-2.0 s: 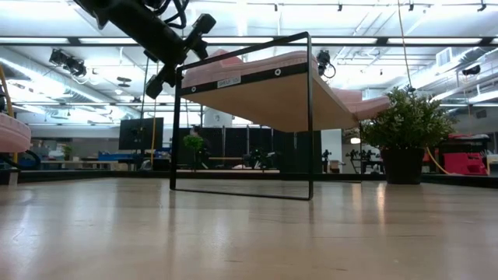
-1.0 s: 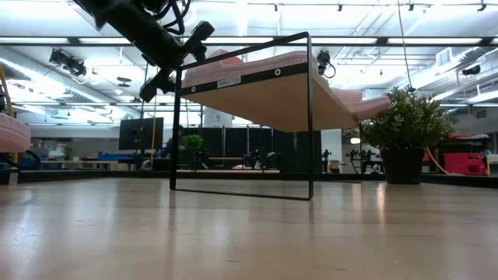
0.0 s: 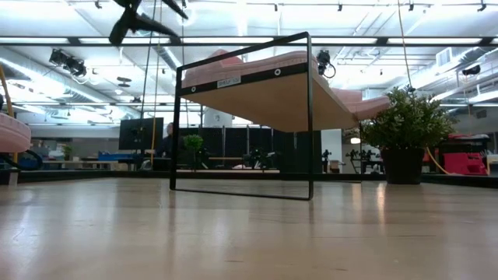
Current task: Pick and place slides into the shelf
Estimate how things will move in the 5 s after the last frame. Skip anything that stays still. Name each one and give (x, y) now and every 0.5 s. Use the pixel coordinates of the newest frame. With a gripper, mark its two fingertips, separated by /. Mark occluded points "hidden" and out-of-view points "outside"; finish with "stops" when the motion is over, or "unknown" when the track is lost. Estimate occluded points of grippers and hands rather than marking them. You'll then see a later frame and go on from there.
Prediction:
robot's left gripper: (179, 36)/(189, 19) outside outside outside outside outside outside outside outside outside outside

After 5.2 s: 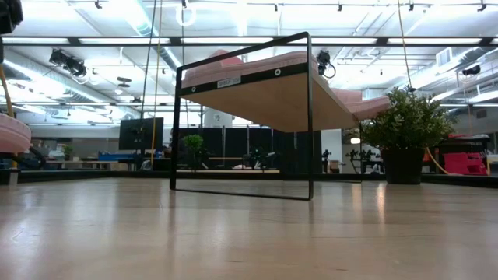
pink slide sandal: (9, 134) (9, 134) (10, 131) (11, 129) (11, 128) hidden hidden hidden (188, 8) (223, 12) (251, 16)
robot's left gripper: outside outside outside outside outside outside outside outside outside outside (260, 10)/(264, 14)

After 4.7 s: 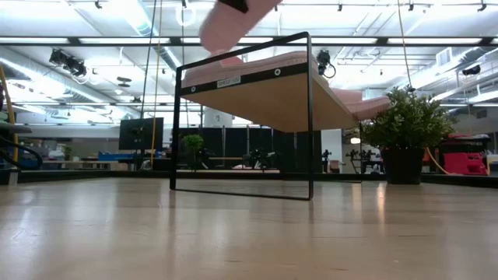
pink slide sandal: (240, 14) (259, 17) (279, 21) (289, 26) (317, 45) (313, 39) stops
robot's left gripper: (241, 8)/(244, 11) (266, 10)/(270, 14) (269, 25)/(273, 30) (280, 32)/(283, 36) (300, 52)/(302, 58) (298, 47)/(300, 52) stops
robot's right gripper: outside outside outside outside outside outside outside (358, 13)/(346, 12) (362, 14)/(355, 14) (359, 14)/(358, 14) (365, 10)/(358, 12)

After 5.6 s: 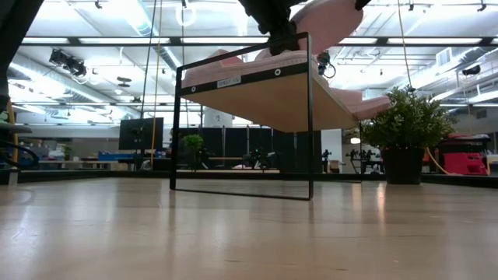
pink slide sandal: (310, 34) (315, 38) (319, 41) (324, 45) (322, 43) (325, 59) (329, 70) (332, 71) (336, 72) (339, 72) (341, 79)
robot's left gripper: (295, 44)/(298, 50) (294, 38)/(297, 43) (292, 36)/(297, 44) (278, 33)/(284, 43) (245, 16)/(254, 20) (229, 3)/(240, 5) (229, 6)/(238, 7) (229, 7)/(238, 8) (229, 7)/(238, 8) (231, 7)/(240, 8) (235, 9)/(242, 9)
robot's right gripper: (359, 10)/(350, 11) (354, 17)/(351, 17) (354, 19)/(352, 19) (360, 24)/(358, 24) (360, 22)/(358, 23) (355, 35)/(353, 36) (368, 60)/(365, 61) (375, 61)/(372, 61) (386, 62)/(383, 62) (381, 60)/(378, 61) (385, 61)/(381, 63)

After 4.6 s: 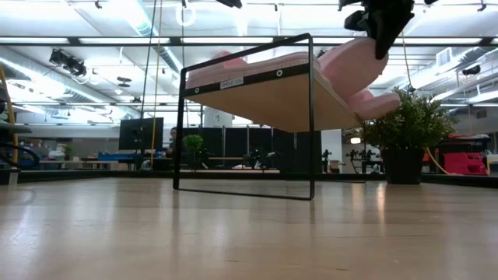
pink slide sandal: (340, 72) (341, 80) (342, 89) (343, 90) (343, 90) (341, 90) (336, 88) (338, 89) (340, 92) stops
robot's left gripper: (233, 8)/(241, 8) (235, 9)/(242, 9) (235, 9)/(242, 9) (235, 9)/(242, 10) (235, 9)/(242, 9) (240, 9)/(246, 7) (245, 8)/(250, 4) (245, 9)/(250, 5) (243, 12)/(248, 8) stops
robot's right gripper: (381, 60)/(377, 61) (390, 67)/(385, 68) (394, 82)/(389, 83) (393, 80)/(388, 80) (392, 79)/(384, 80) (389, 80)/(379, 80) (382, 80)/(371, 79) (387, 79)/(373, 79) (393, 79)/(379, 80) (390, 80)/(378, 80) (395, 80)/(382, 80)

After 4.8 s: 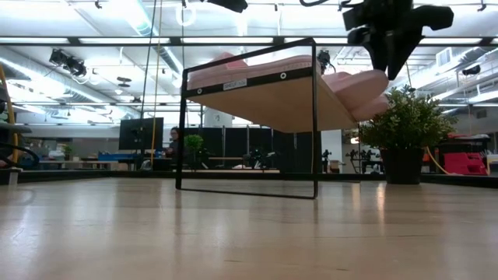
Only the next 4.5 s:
robot's left gripper: (242, 13)/(247, 9) (243, 12)/(248, 8) (243, 12)/(247, 8) (240, 17)/(244, 12) (239, 19)/(243, 14) (242, 15)/(247, 9) (244, 12)/(249, 6) (246, 10)/(251, 2) stops
robot's right gripper: (391, 80)/(380, 80) (396, 79)/(380, 79) (384, 52)/(379, 57) (396, 51)/(404, 60) (384, 59)/(398, 72) (378, 71)/(392, 84) (379, 85)/(386, 90) (385, 91)/(390, 95) stops

